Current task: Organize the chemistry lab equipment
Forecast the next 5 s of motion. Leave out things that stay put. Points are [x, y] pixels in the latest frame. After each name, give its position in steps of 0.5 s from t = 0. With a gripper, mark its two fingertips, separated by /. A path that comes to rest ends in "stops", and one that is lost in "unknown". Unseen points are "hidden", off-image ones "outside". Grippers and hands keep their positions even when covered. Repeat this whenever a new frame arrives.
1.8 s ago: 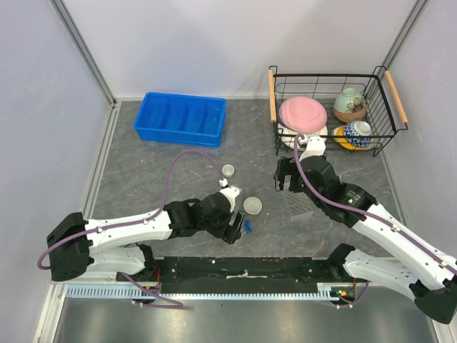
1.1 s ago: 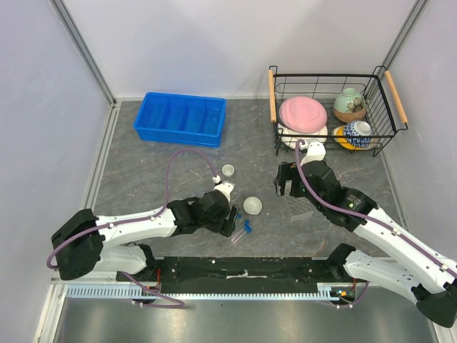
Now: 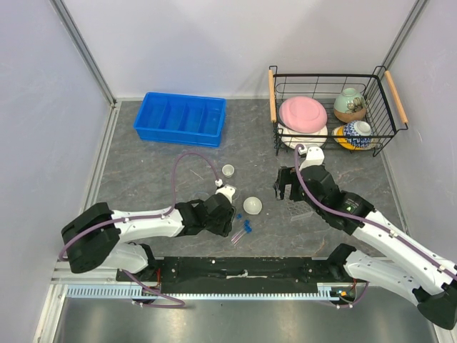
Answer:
blue-capped test tube: [233, 223] [234, 224] hidden [233, 225] [248, 226] [262, 235] [262, 232] [264, 226] hidden hidden hidden
robot's left gripper: [220, 224]/[230, 228] [227, 224]/[232, 226] [225, 227]/[226, 228] [228, 228]/[230, 229] [246, 224]/[247, 225] [259, 238]/[259, 239] [260, 236]/[259, 237] [262, 228]/[262, 229] [261, 228]/[260, 229] [254, 190]/[261, 208] [225, 189]/[242, 201]
robot's right gripper: [275, 184]/[299, 181] [276, 186]/[300, 183] [276, 186]/[300, 183] [276, 186]/[300, 183] [274, 192]/[296, 185] [272, 218]/[281, 205] [271, 228]/[275, 219] [269, 227]/[271, 220] [269, 221]/[269, 221] [276, 196]/[276, 196] [289, 176]/[289, 176]

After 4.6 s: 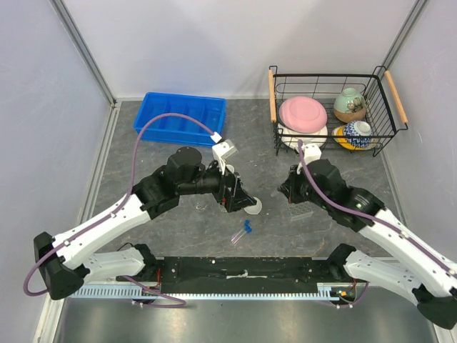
robot's left gripper: [243, 185]/[256, 201] [220, 195]/[237, 206] [215, 205]/[232, 216] [216, 205]/[233, 215] [216, 205]/[234, 215] [217, 205]/[234, 215] [216, 206]/[234, 216] [216, 206]/[234, 216] [216, 208]/[234, 218] [226, 217]/[243, 228] [225, 224]/[238, 232]
robot's right gripper: [281, 187]/[281, 187] [291, 171]/[291, 171] [288, 177]/[288, 177] [289, 178]/[289, 178] [289, 178]/[289, 178] [290, 182]/[290, 182] [290, 183]/[290, 183] [289, 186]/[289, 186] [283, 191]/[296, 190] [287, 176]/[302, 175] [292, 185]/[307, 182]

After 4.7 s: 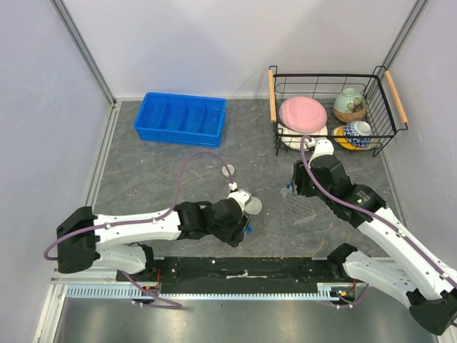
blue-capped test tube: hidden [240, 232] [240, 232] [240, 232] [240, 232] [247, 217] [248, 197] [245, 178] [245, 177] [245, 180] [244, 181]
robot's left gripper: [228, 228]/[242, 238] [227, 223]/[238, 229] [229, 226]/[237, 231] [231, 229]/[236, 232] [234, 230]/[234, 230] [240, 220]/[240, 220] [243, 201]/[243, 201] [241, 183]/[241, 183] [241, 185]/[241, 185] stops
robot's right gripper: [292, 181]/[308, 179] [292, 185]/[307, 182] [292, 186]/[307, 183] [290, 187]/[305, 184] [289, 190]/[303, 187] [283, 192]/[297, 188] [268, 196]/[278, 190] [259, 163]/[266, 159] [254, 168]/[258, 163] [252, 174]/[255, 169] [246, 178]/[248, 175]

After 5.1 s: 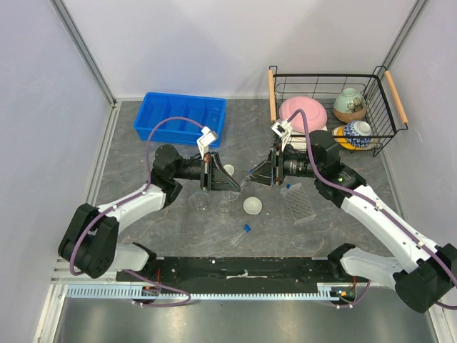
blue-capped test tube: [244, 182] [244, 184] [245, 184] [278, 173] [294, 189] [299, 191] hidden hidden hidden hidden hidden
robot's left gripper: [240, 188]/[240, 188] [240, 189]/[240, 189] [241, 189]/[240, 192] [227, 172]/[237, 176] [218, 194]/[230, 198] stops
robot's right gripper: [246, 178]/[248, 175] [246, 177]/[248, 175] [248, 177]/[248, 177] [273, 170]/[273, 170] [300, 186]/[300, 186] [301, 189]/[301, 189] [297, 187]/[297, 187] [294, 187]/[294, 187] [293, 188]/[293, 188] stops

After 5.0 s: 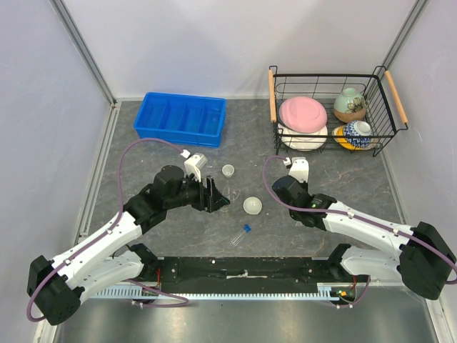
robot's left gripper: [217, 196]/[229, 201] [217, 197]/[229, 201] [217, 198]/[230, 203] [223, 206]/[237, 212] [227, 223]/[237, 229] [224, 229]/[232, 234] [228, 228]/[235, 233] [230, 231]/[237, 236] [231, 233]/[237, 238] [234, 234]/[237, 236] [229, 231]/[231, 232]
robot's right gripper: [292, 191]/[292, 191] [289, 191]/[293, 191] [289, 192]/[294, 192] [287, 183]/[300, 183] [294, 182]/[307, 182] [294, 184]/[307, 183] [292, 185]/[305, 184] [291, 185]/[304, 184] [291, 186]/[304, 185] stops

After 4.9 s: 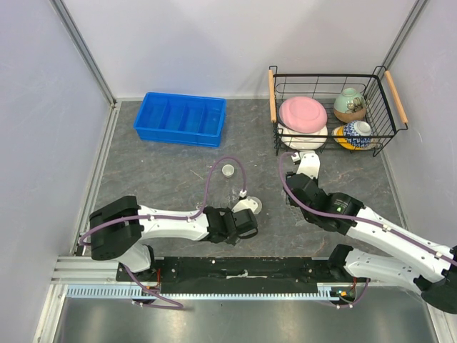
blue-capped test tube: hidden [250, 212] [257, 211] [251, 227] [252, 221] [252, 220] [252, 219] [255, 215] [260, 208] hidden hidden
robot's left gripper: [230, 232]/[231, 233] [247, 214]/[248, 215] [254, 215]/[254, 216] [247, 230]/[247, 232] [249, 224]/[249, 225] [248, 223]/[247, 224] [247, 221]/[246, 222] [249, 216]/[245, 224] [238, 193]/[247, 205] [220, 202]/[234, 211] [219, 202]/[234, 210]
robot's right gripper: [289, 188]/[302, 187] [283, 186]/[295, 184] [265, 192]/[274, 186] [255, 206]/[260, 199] [254, 214]/[257, 208] [255, 213]/[257, 209] [256, 213]/[258, 211] [258, 210]/[258, 210] [280, 191]/[280, 191] [301, 190]/[301, 190] [298, 198]/[298, 198]

